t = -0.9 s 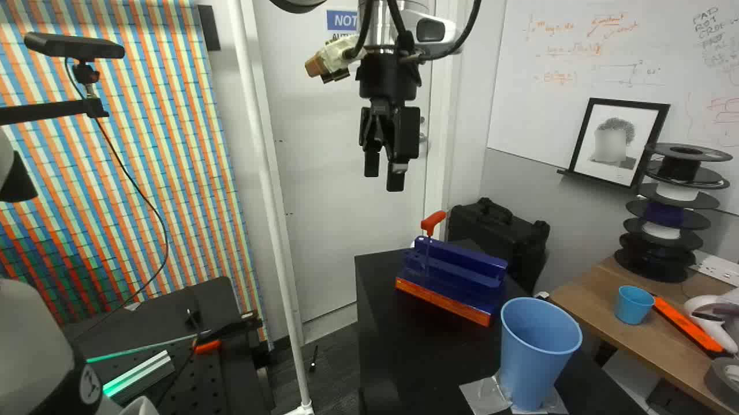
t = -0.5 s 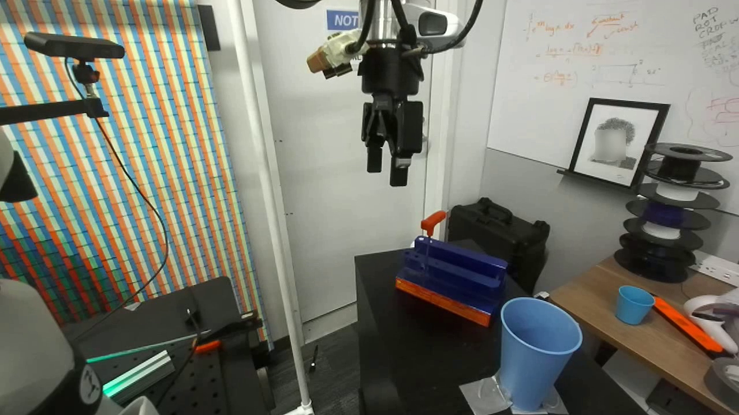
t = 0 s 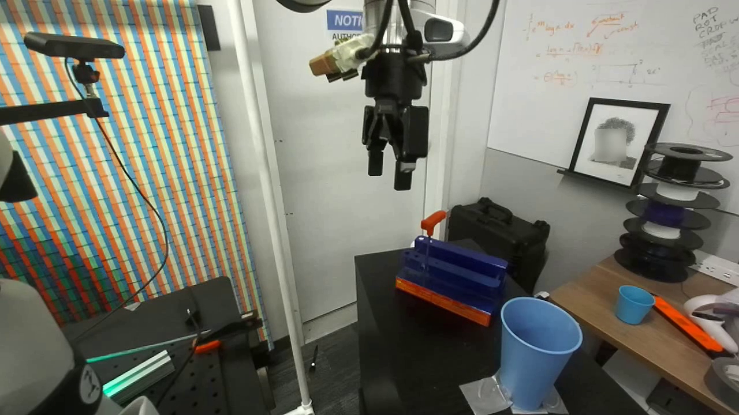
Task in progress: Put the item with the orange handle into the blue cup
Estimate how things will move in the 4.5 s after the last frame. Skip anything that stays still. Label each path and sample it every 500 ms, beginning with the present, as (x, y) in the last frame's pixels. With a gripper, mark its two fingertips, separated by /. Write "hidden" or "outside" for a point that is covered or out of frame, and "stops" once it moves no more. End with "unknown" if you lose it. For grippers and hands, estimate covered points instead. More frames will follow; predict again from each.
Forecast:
orange T-handle hex key: (431, 237) (431, 237) (431, 237) (431, 237) (431, 234) (453, 209) (476, 183) (552, 247) (548, 297) (557, 330)
gripper: (404, 190)/(377, 178) (444, 217)/(407, 202) (452, 235)/(416, 220) (437, 242)/(422, 235) (433, 233)/(426, 230) (436, 198)/(428, 196) (473, 169)/(464, 167) (557, 243)/(546, 237) (543, 298)/(535, 290) (533, 313)/(512, 283)

